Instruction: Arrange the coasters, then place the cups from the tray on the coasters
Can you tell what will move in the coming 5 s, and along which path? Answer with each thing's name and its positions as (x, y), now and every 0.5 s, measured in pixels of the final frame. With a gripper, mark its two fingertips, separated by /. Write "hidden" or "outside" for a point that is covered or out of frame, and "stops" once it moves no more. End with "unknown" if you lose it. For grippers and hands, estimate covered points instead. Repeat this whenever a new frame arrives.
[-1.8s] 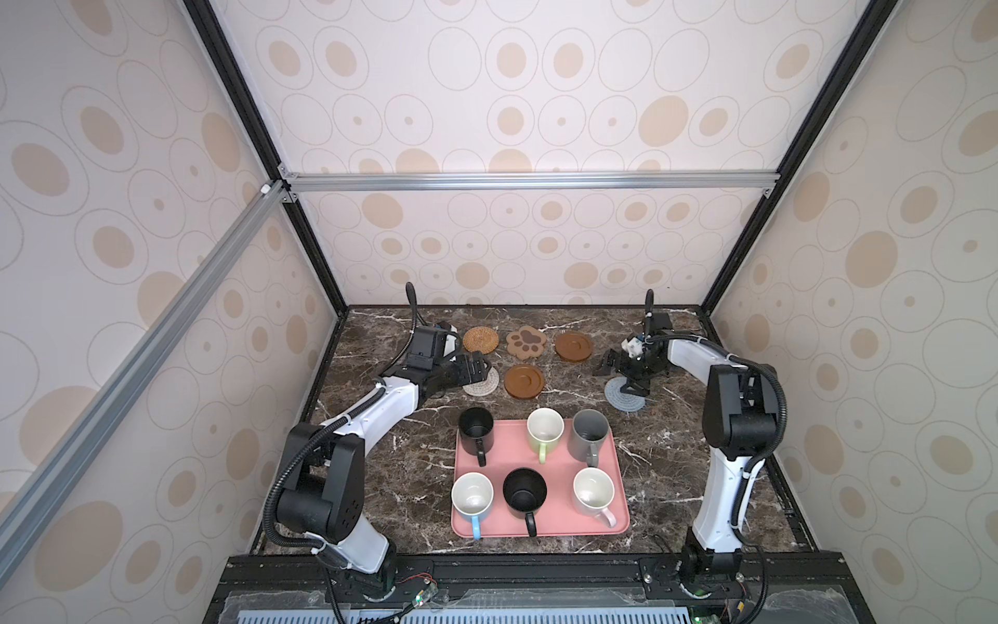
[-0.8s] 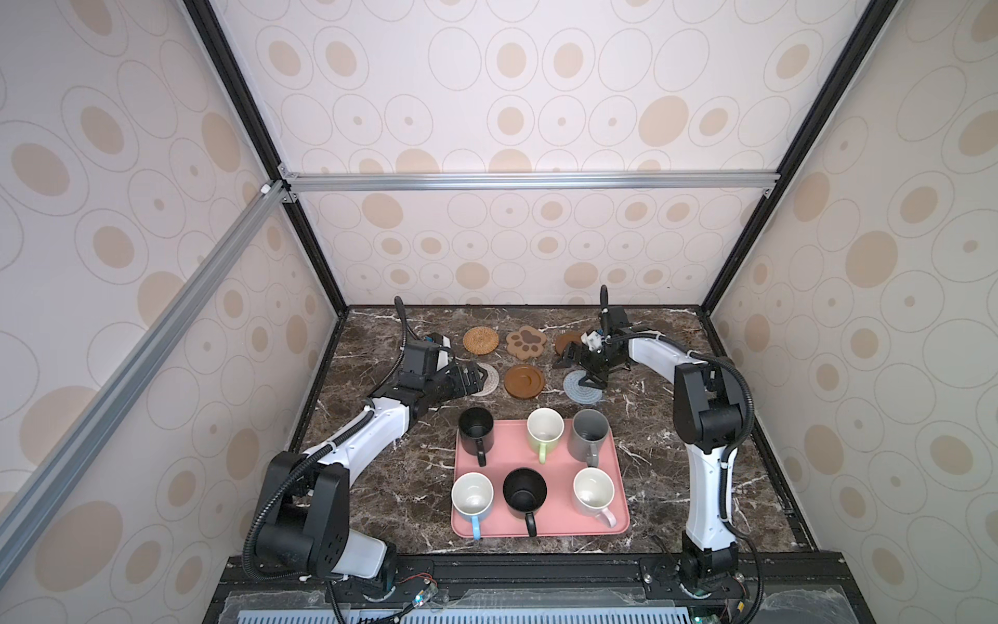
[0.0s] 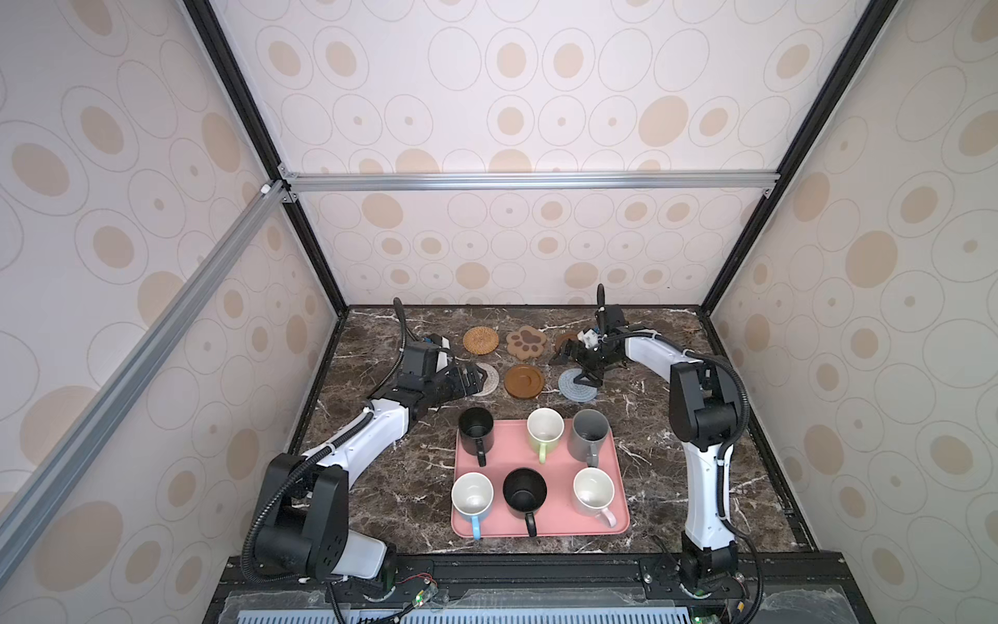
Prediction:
robot's right gripper: (548, 364)/(572, 382) (549, 358)/(574, 376) (567, 344)/(597, 357) (596, 370)/(632, 379) (612, 388)/(651, 397) (610, 407)/(650, 414) (591, 443)/(632, 444) (583, 457)/(624, 456) (576, 457)/(615, 455) (582, 456)/(609, 454) (590, 456)/(606, 454)

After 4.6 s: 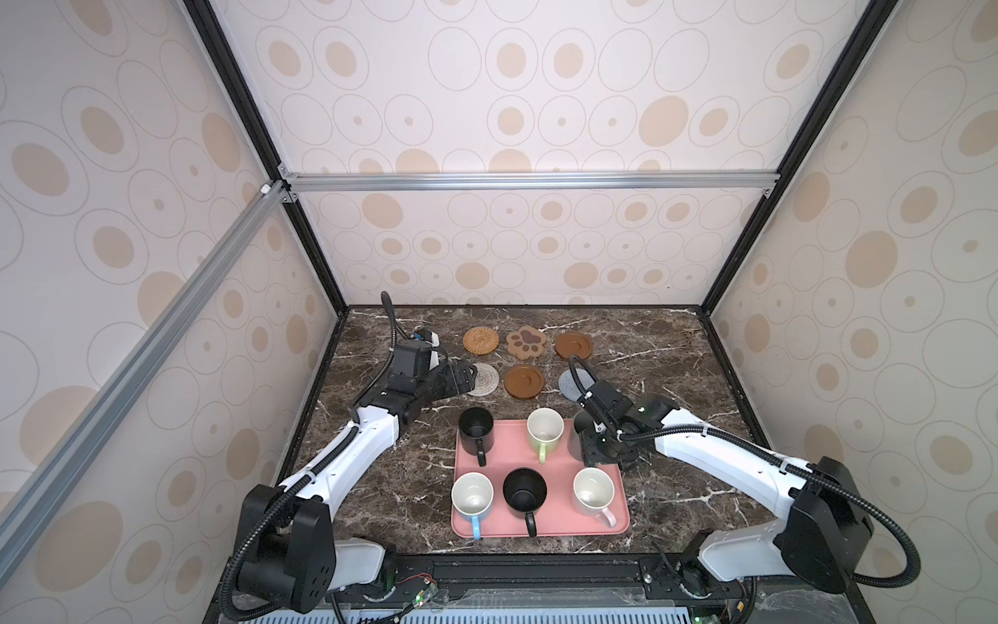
grey mug: (588, 435) (589, 435) (591, 435) (592, 436) (592, 433) (590, 417) (589, 388) (586, 364) (580, 351) stops
robot's right gripper: (583, 456)/(609, 454) (591, 456)/(605, 455) (593, 457)/(601, 456) (594, 457)/(601, 456) (595, 457)/(602, 456) (594, 438)/(601, 437) (598, 408)/(604, 407) (595, 379)/(600, 377) (590, 366)/(595, 364) (588, 360)/(593, 358) (583, 356)/(588, 355)

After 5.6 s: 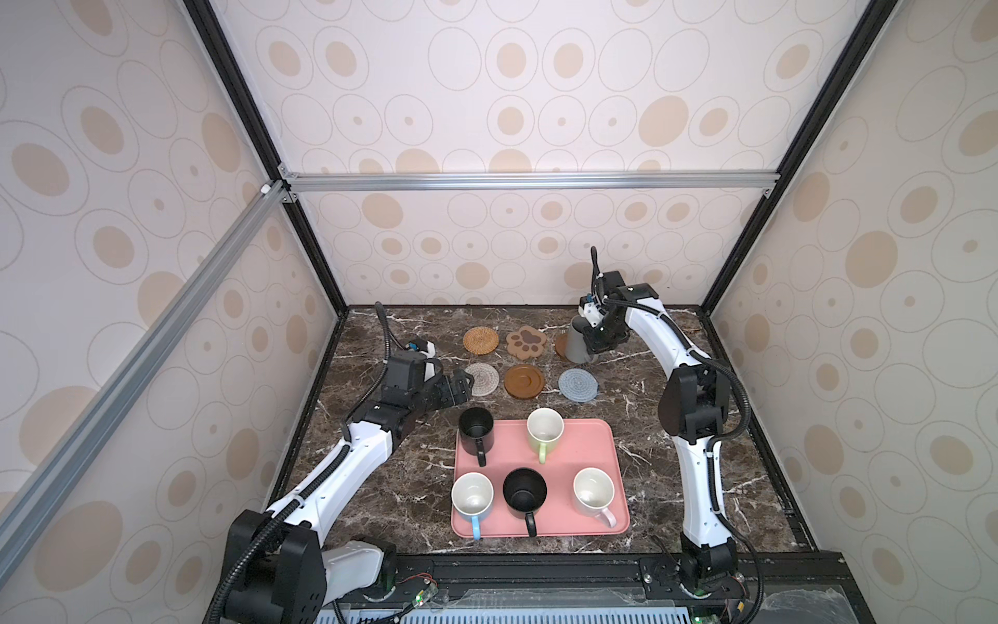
robot's right gripper: (587, 352)/(592, 351) (585, 344)/(590, 343) (585, 346)/(589, 344) (582, 344)/(590, 341) (579, 343)/(592, 338) (593, 335)/(613, 329) (622, 380)/(645, 378) (613, 416)/(638, 415) (589, 432)/(613, 430) (569, 443)/(594, 440) (554, 447)/(579, 444)

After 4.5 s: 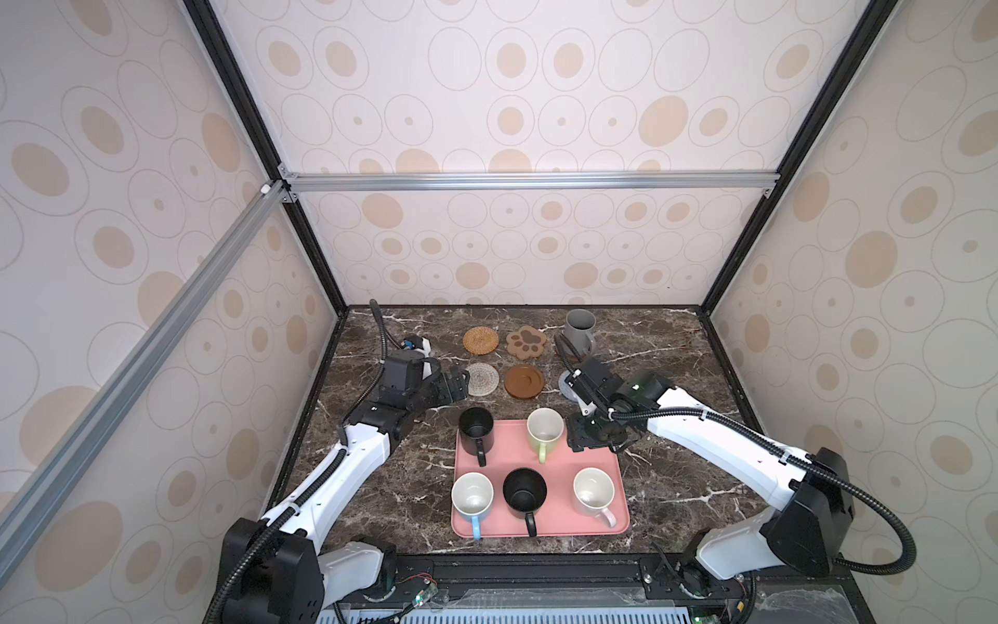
robot's right gripper: (569, 443)/(594, 440) (554, 447)/(579, 444) (545, 447)/(570, 445) (540, 450)/(565, 447) (548, 447)/(573, 442) (552, 452)/(572, 448) (553, 451)/(564, 448) stops

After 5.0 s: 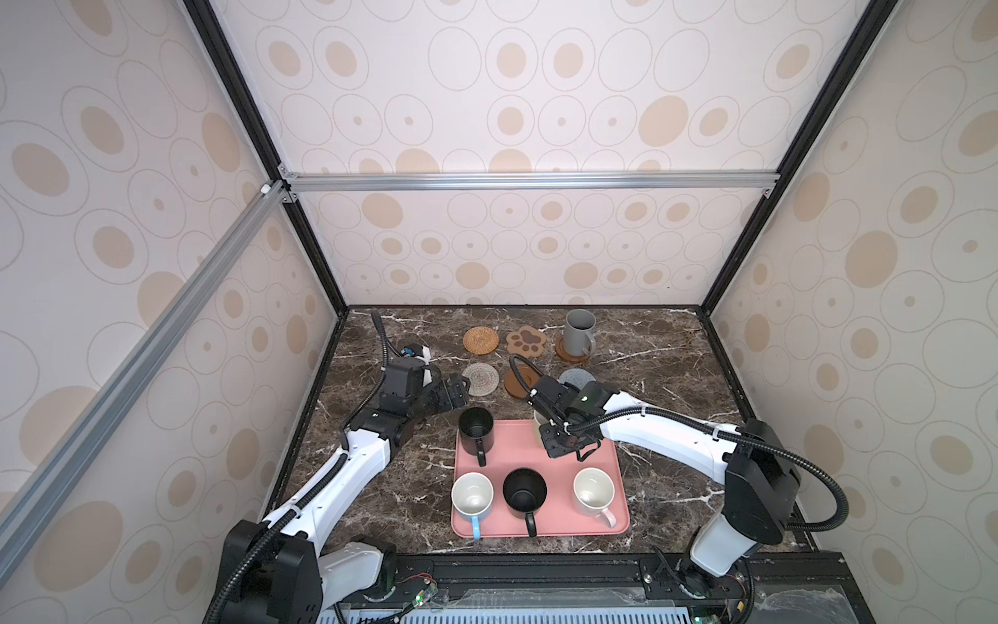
light green mug: (550, 426) (543, 411) (536, 388) (536, 363) (533, 352) (530, 342) (527, 335) stops
robot's right gripper: (557, 444)/(563, 442) (549, 427)/(555, 425) (544, 403)/(550, 401) (542, 375)/(547, 372) (541, 360)/(546, 358) (535, 352)/(540, 350) (534, 346)/(539, 344) stops

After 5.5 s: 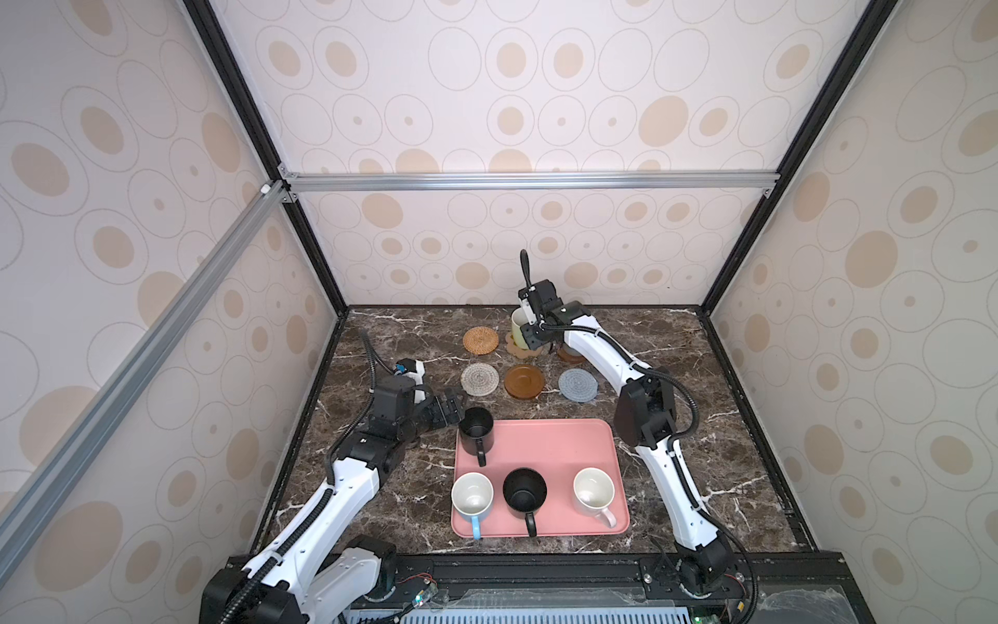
robot's left gripper: (431, 405)/(466, 395) (426, 401)/(462, 391) (439, 401)/(476, 396) (461, 429)/(496, 429) (467, 449)/(496, 446) (467, 452)/(489, 450) (471, 449)/(487, 449) (473, 450)/(483, 450) (474, 447)/(481, 447) (476, 443)/(484, 442) (475, 427)/(482, 426)
robot's right gripper: (528, 337)/(540, 332) (534, 313)/(550, 306) (558, 343)/(576, 336) (585, 388)/(605, 381) (594, 405)/(614, 400) (596, 411)/(617, 406) (596, 411)/(616, 407) (597, 411)/(618, 408) (598, 410)/(619, 407) (601, 407)/(622, 405) (607, 407)/(628, 404)

